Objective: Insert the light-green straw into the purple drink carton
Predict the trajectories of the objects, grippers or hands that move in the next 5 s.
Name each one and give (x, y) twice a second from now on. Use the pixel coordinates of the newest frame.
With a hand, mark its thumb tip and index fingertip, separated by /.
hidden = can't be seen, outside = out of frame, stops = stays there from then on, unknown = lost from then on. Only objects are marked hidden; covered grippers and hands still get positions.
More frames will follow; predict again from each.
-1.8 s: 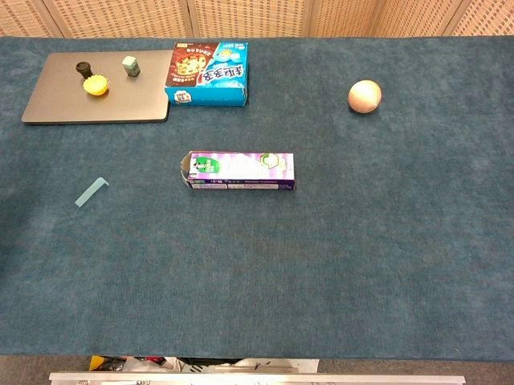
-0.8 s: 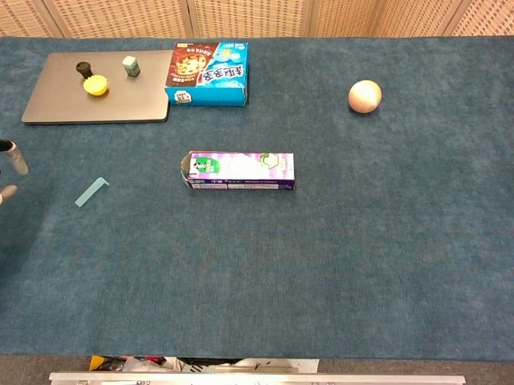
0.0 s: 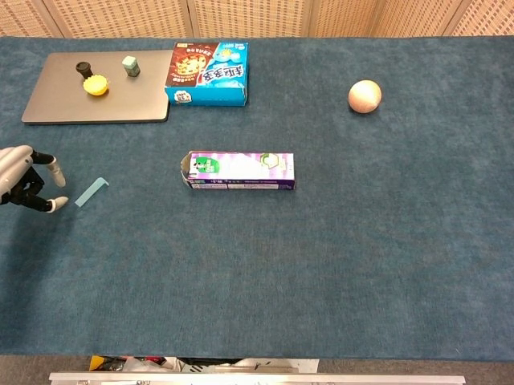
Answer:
light-green flat strip (straw): (92, 192) (92, 192) (92, 192) (92, 192) (92, 192) (92, 193) (92, 188) (116, 175) (154, 177) (172, 167) (184, 154)
left robot hand: (67, 200)/(62, 184) (84, 197)/(73, 189) (80, 203)/(74, 191) (88, 205)/(82, 193) (90, 203)/(83, 194) (87, 201)/(83, 196) (85, 192)/(83, 188) (108, 180)/(104, 176) (154, 167)/(147, 164) (178, 149)/(168, 154) (190, 132)/(178, 143)

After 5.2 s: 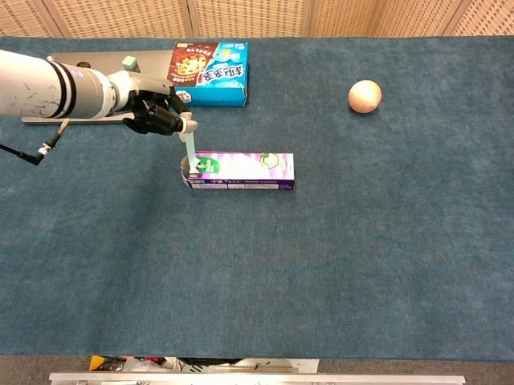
light-green flat strip (straw): (190, 151) (207, 151) (211, 151) (214, 145) stops
left robot hand: (195, 125)/(184, 139) (213, 127)/(202, 142) (216, 132)/(207, 142) (212, 134)/(210, 130) (200, 143)/(202, 135) (191, 143)/(199, 127) (169, 129)/(179, 109) (103, 111)/(123, 77) (27, 116)/(46, 73) (2, 123)/(9, 78) outside
right robot hand: outside outside outside outside outside outside outside outside (460, 87)/(405, 49) (386, 105)/(332, 80) (316, 117)/(268, 108)

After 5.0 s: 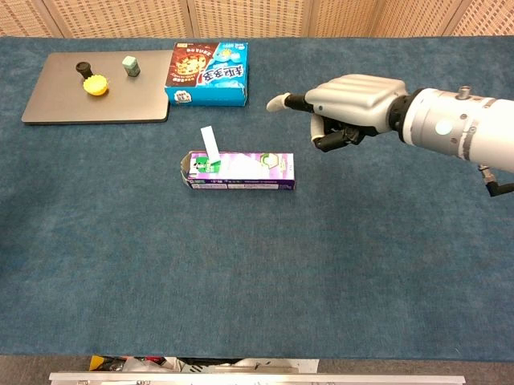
light-green flat strip (straw): (210, 144) (210, 144) (210, 144) (210, 144) (210, 146) (210, 149) (212, 154) (214, 159) (215, 161) stops
purple carton: (239, 170) (239, 170) (239, 170) (239, 170) (239, 171) (240, 173) (243, 176) (245, 180) stops
right robot hand: (316, 117)/(268, 108) (268, 142)/(232, 140) (245, 147)/(226, 156) (233, 145)/(216, 158) (232, 151)/(215, 162) (233, 159)/(217, 168) (235, 162)/(219, 173) (237, 165)/(221, 178) (238, 167)/(222, 180) stops

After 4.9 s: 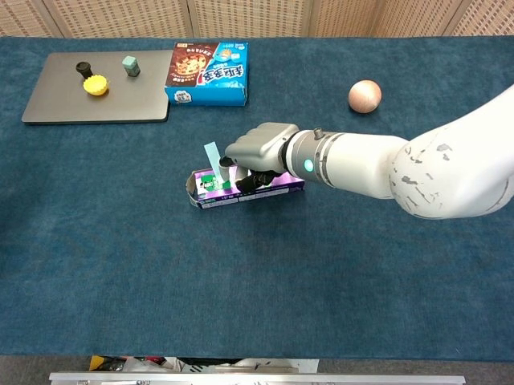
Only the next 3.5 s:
light-green flat strip (straw): (215, 163) (215, 163) (214, 164) (211, 166) (209, 169) stops
purple carton: (246, 181) (245, 182) (244, 183) (241, 185) (238, 187) stops
right robot hand: (242, 168)/(226, 180) (242, 167)/(226, 180) (240, 165)/(223, 177) (237, 168)/(221, 180) (233, 173)/(217, 185) (231, 178)/(214, 190) (249, 151)/(228, 162) (350, 106)/(325, 103)

